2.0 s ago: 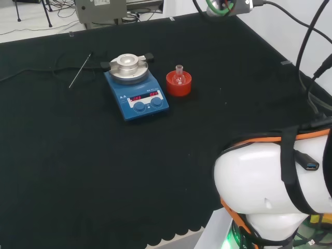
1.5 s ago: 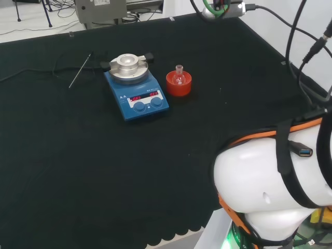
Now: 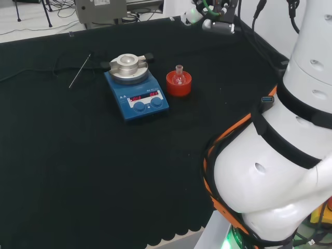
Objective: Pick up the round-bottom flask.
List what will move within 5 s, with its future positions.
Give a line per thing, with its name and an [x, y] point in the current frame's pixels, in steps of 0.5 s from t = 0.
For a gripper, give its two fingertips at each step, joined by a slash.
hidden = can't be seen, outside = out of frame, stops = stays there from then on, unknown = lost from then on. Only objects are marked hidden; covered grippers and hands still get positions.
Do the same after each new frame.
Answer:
white robot gripper: [185, 20]/[195, 6] [181, 36]/[191, 22] [174, 49]/[185, 35] [173, 57]/[183, 44] [174, 64]/[184, 50] [174, 68]/[184, 53] [174, 71]/[184, 56] [175, 75]/[184, 59] [175, 76]/[184, 61] [174, 76]/[182, 63] [174, 76]/[182, 64]

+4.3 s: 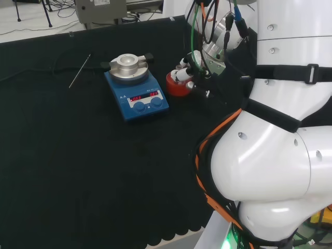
white robot gripper: [174, 76]/[183, 63] [174, 76]/[182, 63] [175, 75]/[181, 65] [175, 74]/[180, 65] [175, 72]/[180, 64] [175, 73]/[179, 66] [175, 72]/[183, 62] [178, 74]/[186, 63] [181, 76]/[189, 65] [184, 77]/[191, 67] [184, 77]/[190, 67]

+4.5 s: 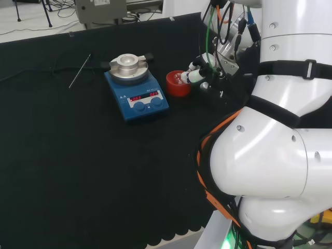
white robot gripper: [184, 77]/[191, 67] [184, 77]/[190, 67] [185, 77]/[190, 68] [184, 75]/[188, 67] [181, 68]/[182, 61] [176, 65]/[178, 57] [176, 70]/[182, 59] [182, 81]/[190, 66] [182, 87]/[191, 71] [180, 89]/[189, 73] [179, 87]/[188, 73]

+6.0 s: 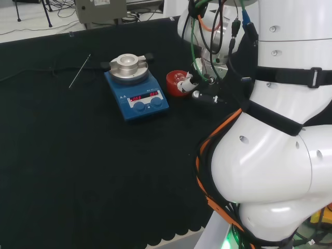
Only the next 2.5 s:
round-bottom glass flask: [182, 79] [182, 79] [182, 77] [182, 75] [182, 73] [182, 72]
white robot gripper: [181, 87]/[188, 76] [181, 85]/[187, 75] [181, 82]/[187, 72] [181, 78]/[187, 67] [180, 74]/[186, 63] [179, 72]/[185, 61]

